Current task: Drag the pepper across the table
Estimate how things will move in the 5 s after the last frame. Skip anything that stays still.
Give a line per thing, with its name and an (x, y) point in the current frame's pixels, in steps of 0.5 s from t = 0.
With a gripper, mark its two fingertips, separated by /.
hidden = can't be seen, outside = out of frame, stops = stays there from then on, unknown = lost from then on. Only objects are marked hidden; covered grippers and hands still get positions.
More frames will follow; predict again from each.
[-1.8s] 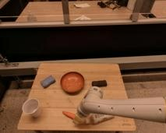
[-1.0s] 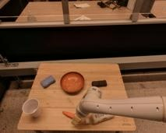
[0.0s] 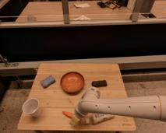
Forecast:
robot's right gripper: (72, 123)/(82, 107) (71, 124)/(81, 107) (71, 124)/(81, 108) (70, 124)/(80, 108) (70, 124)/(80, 108) (69, 124)/(79, 109) (69, 124)/(78, 110) (68, 125)/(78, 109) (67, 125)/(78, 110) (67, 125)/(77, 111) (66, 125)/(76, 111)

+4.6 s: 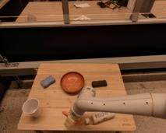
orange-red pepper: (72, 117) (72, 117) (72, 117) (72, 117) (72, 117) (72, 118) (73, 119) (73, 120) (75, 119) (78, 118) (80, 117)
clear plastic bottle with white label: (101, 117) (101, 117) (101, 117) (101, 117) (101, 117) (101, 117) (101, 117) (101, 117) (101, 117) (102, 117) (104, 116)
robot's right gripper: (67, 124)/(77, 111) (66, 124)/(76, 111) (65, 124)/(75, 111) (65, 124)/(75, 111) (65, 124)/(74, 112) (66, 122)/(72, 114) (68, 119)/(72, 115) (71, 118)/(74, 115) (74, 117)/(78, 113) (76, 116)/(80, 112) (77, 115)/(81, 110)

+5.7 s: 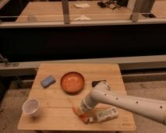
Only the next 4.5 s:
orange-red pepper: (80, 115) (80, 114) (81, 112) (82, 111) (83, 110) (83, 109) (84, 108) stops
robot's right gripper: (79, 113)/(82, 109) (79, 111)/(82, 108) (80, 109)/(83, 106) (81, 107)/(83, 106) (82, 106)/(84, 105) (82, 106)/(84, 104) stops

